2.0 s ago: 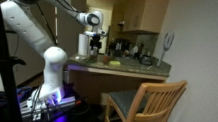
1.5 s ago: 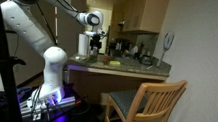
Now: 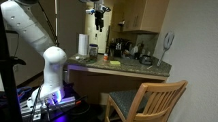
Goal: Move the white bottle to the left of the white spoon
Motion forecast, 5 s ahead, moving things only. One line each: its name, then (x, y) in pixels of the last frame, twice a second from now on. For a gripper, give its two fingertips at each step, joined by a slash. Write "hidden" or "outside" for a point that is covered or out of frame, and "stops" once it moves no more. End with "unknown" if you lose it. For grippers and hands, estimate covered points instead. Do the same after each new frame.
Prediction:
gripper: (102, 32)/(98, 30) (103, 44)/(100, 41) (104, 46)/(101, 43) (106, 49)/(103, 47) (107, 52)/(104, 50) (107, 52)/(104, 50) (107, 53)/(104, 50) (107, 52)/(104, 50) (106, 52)/(104, 50) (108, 50)/(105, 48) (112, 51)/(110, 49)

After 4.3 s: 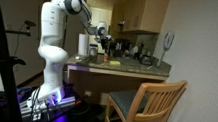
white bottle with orange label: (106, 57) (106, 57) (106, 57) (106, 57) (106, 57) (106, 57) (107, 55) (106, 51) (99, 49) (91, 48) (84, 46)
gripper: (106, 52)/(103, 50) (112, 49)/(110, 47) (112, 51)/(110, 49) (108, 55)/(106, 53) (107, 55)/(105, 53) (107, 56)/(106, 54) (107, 56)/(106, 55) (110, 47)/(108, 45) (101, 45)/(98, 43) (94, 47)/(91, 45) (87, 45)/(83, 42)

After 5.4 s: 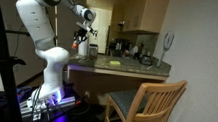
white bottle with orange label: (76, 45) (76, 48) (76, 49) (76, 51) stops
gripper: (80, 44)/(75, 42) (79, 47)/(75, 45) (79, 48)/(75, 47) (79, 50)/(75, 48) (79, 50)/(74, 48) (78, 50)/(73, 49) (78, 50)/(74, 49) (78, 50)/(74, 49) (79, 50)/(75, 48) (77, 50)/(72, 48) (74, 50)/(69, 48)

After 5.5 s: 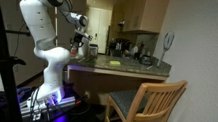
white bottle with orange label: (74, 51) (74, 51) (74, 54) (74, 55) (74, 55) (73, 55) (73, 55) (73, 55) stops
gripper: (77, 50)/(72, 48) (77, 50)/(73, 48) (78, 52)/(73, 51) (77, 53)/(73, 53) (77, 53)/(73, 53) (76, 53)/(71, 52) stops

